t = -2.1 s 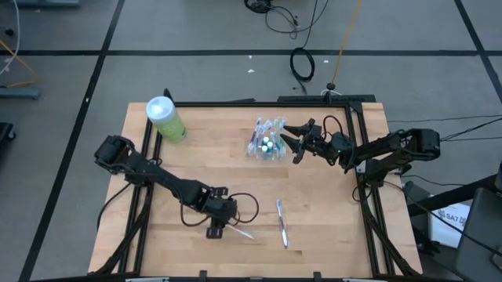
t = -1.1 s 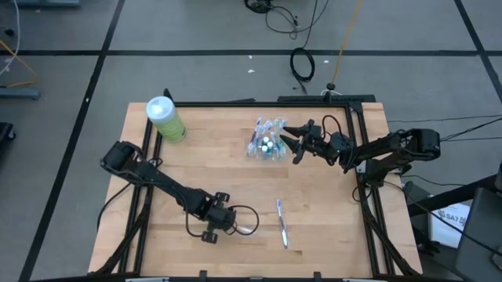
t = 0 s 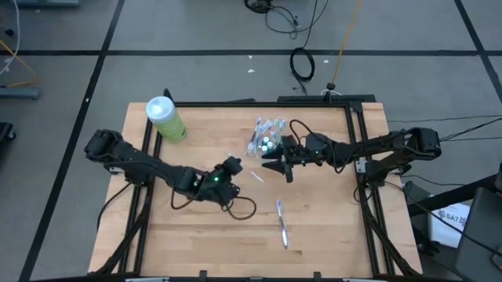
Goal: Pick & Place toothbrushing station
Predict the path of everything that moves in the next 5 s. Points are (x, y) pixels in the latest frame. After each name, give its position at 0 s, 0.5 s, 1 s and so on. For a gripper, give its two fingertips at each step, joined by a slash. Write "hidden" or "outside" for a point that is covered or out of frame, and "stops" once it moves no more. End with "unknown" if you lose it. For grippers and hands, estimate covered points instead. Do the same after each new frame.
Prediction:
white toothbrush: (246, 168) (260, 165) (260, 168) (261, 163) (261, 162) (260, 162) (260, 160) (258, 158) (259, 164) stops
robot's left gripper: (239, 159)/(239, 160) (252, 157)/(252, 158) (254, 158)/(254, 158) (255, 154)/(255, 154) (254, 155)/(254, 155) (255, 155)/(254, 156) (255, 154)/(254, 158) (253, 163)/(253, 170) (231, 157)/(232, 165) (244, 163)/(244, 172) (252, 159)/(252, 168)
robot's right gripper: (262, 164)/(262, 157) (263, 165)/(263, 159) (261, 159)/(262, 154) (255, 164)/(256, 159) (254, 162)/(255, 160) (255, 161)/(255, 160) (255, 159)/(255, 158) (255, 156)/(255, 155) (255, 164)/(255, 163) stops

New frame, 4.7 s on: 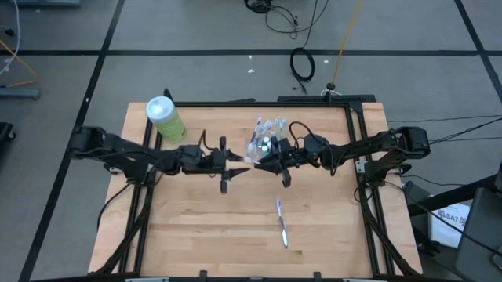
white toothbrush: (258, 164) (258, 163) (257, 157) (254, 156) (252, 157) (251, 156) (253, 151) (255, 145) (257, 139) stops
robot's left gripper: (249, 161)/(249, 169) (252, 158)/(252, 167) (253, 154)/(253, 163) (253, 152)/(253, 161) (253, 155)/(253, 158) (253, 156)/(253, 157) (251, 150)/(251, 150) (247, 139)/(247, 140) (245, 131)/(245, 132) (250, 138)/(251, 139) (250, 138)/(251, 140)
robot's right gripper: (255, 166)/(255, 165) (255, 166)/(255, 165) (254, 160)/(254, 158) (249, 160)/(249, 159) (248, 160)/(248, 159) (249, 161)/(249, 158) (256, 159)/(257, 152) (269, 159)/(270, 152) stops

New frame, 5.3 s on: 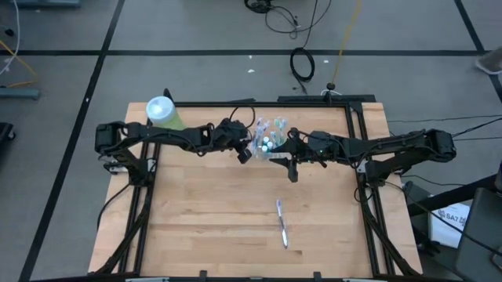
white and purple toothbrush: (282, 224) (282, 224) (282, 224) (282, 224) (282, 224) (282, 224) (282, 224) (281, 223) (279, 222) (282, 212) (282, 186)
robot's left gripper: (249, 136)/(251, 140) (246, 132)/(251, 139) (235, 130)/(239, 137) (220, 145)/(223, 151) (219, 155)/(220, 162) (218, 151)/(220, 157) stops
robot's right gripper: (270, 159)/(270, 152) (270, 159)/(270, 152) (270, 160)/(271, 152) (269, 177)/(268, 169) (277, 213)/(273, 205) (282, 217)/(285, 211) (281, 214)/(284, 209) (275, 209)/(278, 205) (271, 211)/(274, 206) (272, 205)/(272, 204) (269, 192)/(269, 192)

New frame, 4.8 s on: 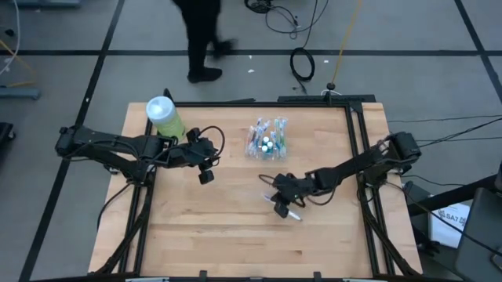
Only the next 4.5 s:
white and purple toothbrush: (282, 208) (282, 154) (284, 134) (283, 134) (283, 135) stops
robot's left gripper: (218, 150)/(220, 157) (218, 150)/(220, 157) (218, 150)/(220, 157) (218, 150)/(220, 156) (218, 147)/(220, 154) (218, 147)/(220, 154) (218, 147)/(220, 154) (209, 146)/(211, 152) (186, 148)/(186, 155) (175, 155)/(175, 162)
robot's right gripper: (271, 201)/(271, 200) (274, 152)/(274, 152) (286, 128)/(286, 128) (289, 124)/(289, 124) (285, 130)/(285, 130) (285, 134)/(285, 134) (282, 139)/(283, 138) (286, 153)/(287, 149) (306, 167)/(306, 163) (317, 174)/(316, 171)

